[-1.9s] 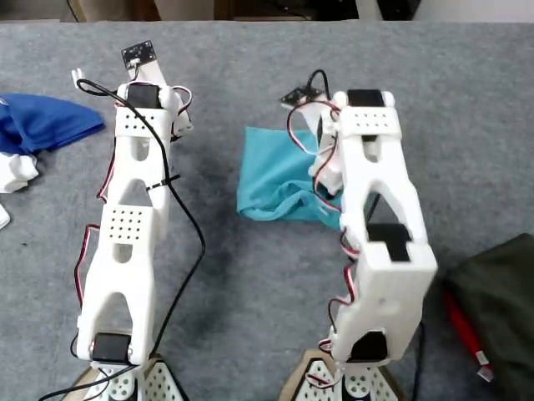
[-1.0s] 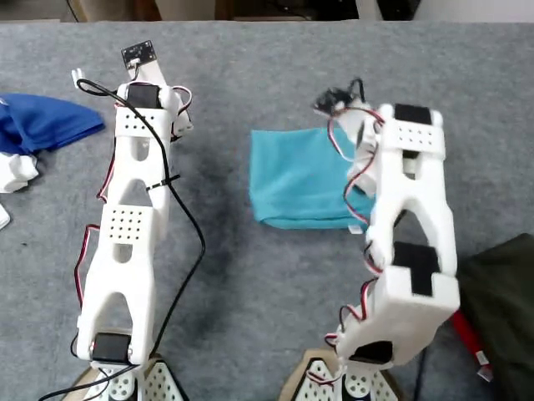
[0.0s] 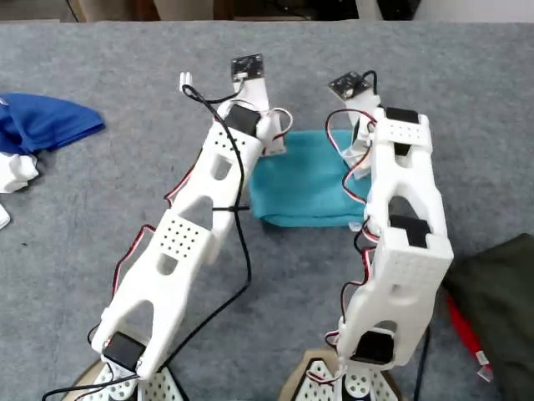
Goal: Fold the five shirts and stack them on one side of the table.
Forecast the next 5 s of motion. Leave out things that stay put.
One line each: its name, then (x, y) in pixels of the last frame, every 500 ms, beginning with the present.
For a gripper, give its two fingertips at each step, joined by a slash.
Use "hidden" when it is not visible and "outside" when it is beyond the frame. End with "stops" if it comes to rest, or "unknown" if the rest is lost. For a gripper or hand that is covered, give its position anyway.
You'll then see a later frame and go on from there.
teal shirt: (315, 178) (315, 178) (315, 178) (315, 178) (314, 177) (317, 176) (383, 185) (472, 236) (513, 294) (513, 297) (513, 300)
left gripper: (250, 157)/(257, 159) (246, 149)/(253, 150) (232, 148)/(239, 149) (229, 150)/(236, 151) (229, 150)/(236, 151) (199, 144)/(205, 145) (159, 127)/(166, 126) (155, 121)/(162, 120) (154, 117)/(160, 116) (113, 113)/(120, 111) (72, 110)/(80, 106)
right gripper: (363, 175)/(370, 171) (372, 167)/(381, 162) (366, 190)/(390, 184) (357, 205)/(382, 200) (355, 201)/(363, 200) (361, 197)/(369, 196) (424, 197)/(431, 199) (524, 269)/(529, 275) outside outside outside

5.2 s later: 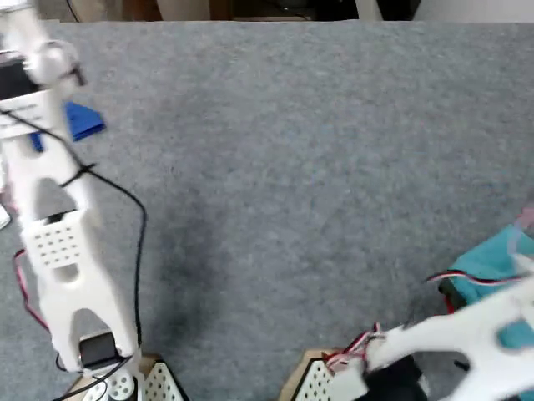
white shirt: (7, 182) (7, 182) (7, 183) (39, 174) (118, 147) (197, 120) (203, 158) (197, 169) (205, 176) (224, 193) (243, 210)
left gripper: (56, 109)/(64, 104) (0, 197)/(10, 184) outside outside outside (170, 105)/(179, 103) (114, 141)/(137, 132) (42, 210)/(69, 198) (49, 243)/(75, 230) (57, 243)/(81, 230) (65, 243)/(88, 230)
right gripper: outside (405, 224)/(429, 212) (360, 198)/(387, 182) (365, 197)/(392, 181) (377, 198)/(402, 184) (388, 199)/(413, 187) (358, 188)/(383, 175) (285, 168)/(307, 153) (258, 173)/(277, 159) (288, 204)/(303, 193) (318, 235)/(328, 227)

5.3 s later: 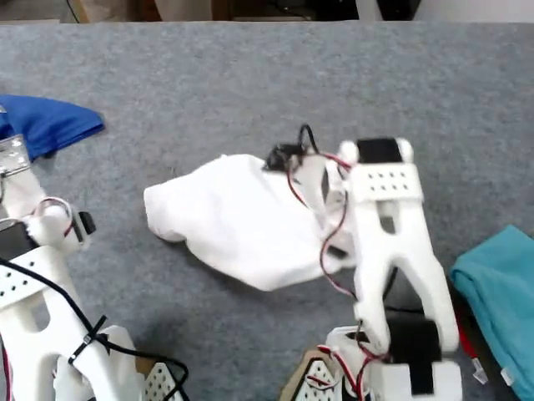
white shirt: (255, 221) (262, 229) (269, 237) (267, 241) (267, 253) (267, 256) (265, 244) (264, 236) stops
left gripper: (69, 243)/(93, 231) (116, 226)/(138, 215) (163, 208)/(184, 199) (163, 222)/(171, 221) (143, 256)/(150, 257) (137, 270)/(145, 273) (129, 273)/(137, 274) (126, 261)/(137, 260) (129, 245)/(146, 240) (132, 228)/(154, 220) (133, 227)/(157, 219)
right gripper: (336, 253)/(344, 247) (362, 255)/(374, 246) (389, 258)/(404, 245) (405, 211)/(426, 194) (270, 182)/(292, 167) (240, 177)/(253, 169) (282, 149)/(289, 144) (318, 132)/(325, 127) (329, 136)/(336, 131) (341, 140)/(348, 134) (341, 140)/(348, 134)

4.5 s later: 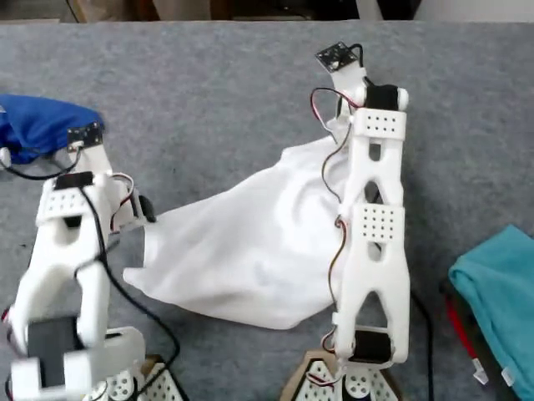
white shirt: (267, 238) (266, 238) (265, 237) (264, 236) (262, 235) (254, 226) (263, 167) (232, 205) (202, 209) stops
left gripper: (132, 228)/(154, 220) (133, 227)/(157, 219) (135, 227)/(159, 219) (137, 226)/(162, 218) (138, 217)/(145, 215) (131, 190)/(139, 188) (116, 153)/(124, 150) (102, 143)/(110, 139) (105, 165)/(113, 160) (106, 195)/(114, 191) (105, 216)/(113, 211)
right gripper: (341, 140)/(348, 134) (341, 140)/(348, 134) (341, 140)/(348, 134) (341, 140)/(348, 134) (340, 140)/(346, 134) (337, 138)/(344, 133) (386, 75)/(396, 69) (415, 32)/(428, 27) (370, 52)/(386, 44) (284, 133)/(303, 119) (229, 190)/(251, 173)

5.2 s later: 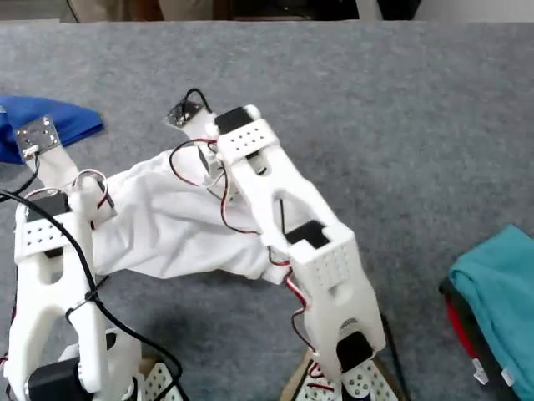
white shirt: (204, 211) (204, 211) (204, 211) (204, 211) (204, 211) (205, 210) (215, 200) (247, 181) (292, 162) (304, 192) (299, 178)
left gripper: (103, 218)/(111, 214) (104, 219)/(112, 215) (105, 221)/(113, 216) (105, 221)/(113, 216) (105, 221)/(113, 216) (105, 221)/(113, 216) (104, 219)/(112, 215) (95, 189)/(103, 185) (75, 119)/(85, 114) (47, 138)/(58, 130) (69, 144)/(79, 137)
right gripper: (227, 199)/(248, 181) (219, 210)/(241, 191) (219, 211)/(241, 192) (224, 203)/(240, 190) (229, 196)/(240, 187) (233, 180)/(241, 173) (261, 130)/(269, 124) (354, 78)/(365, 73) (491, 65)/(504, 63) outside outside

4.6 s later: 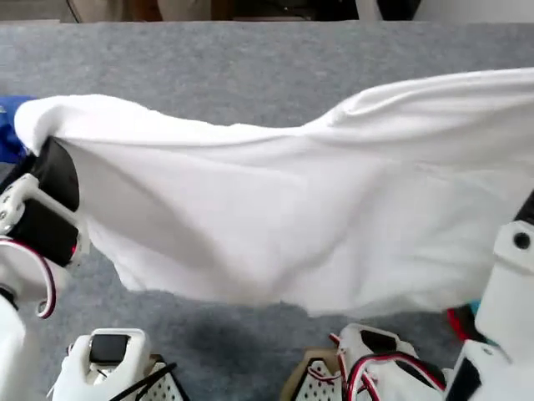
white shirt: (305, 200) (298, 173) (293, 151) (295, 161) (291, 187) (286, 193) (281, 200) (278, 204) stops
left gripper: (41, 146)/(52, 138) (76, 143)/(86, 136) (105, 141)/(114, 136) (119, 156)/(128, 151) (143, 203)/(152, 199) (138, 210)/(153, 203) (134, 217)/(154, 208) (137, 219)/(157, 211) (150, 216)/(162, 211) stops
right gripper: outside outside (453, 7)/(468, 0) (434, 28)/(448, 22) (392, 112)/(402, 107) (377, 139)/(387, 134) (362, 166)/(371, 161) (353, 182)/(362, 177) stops

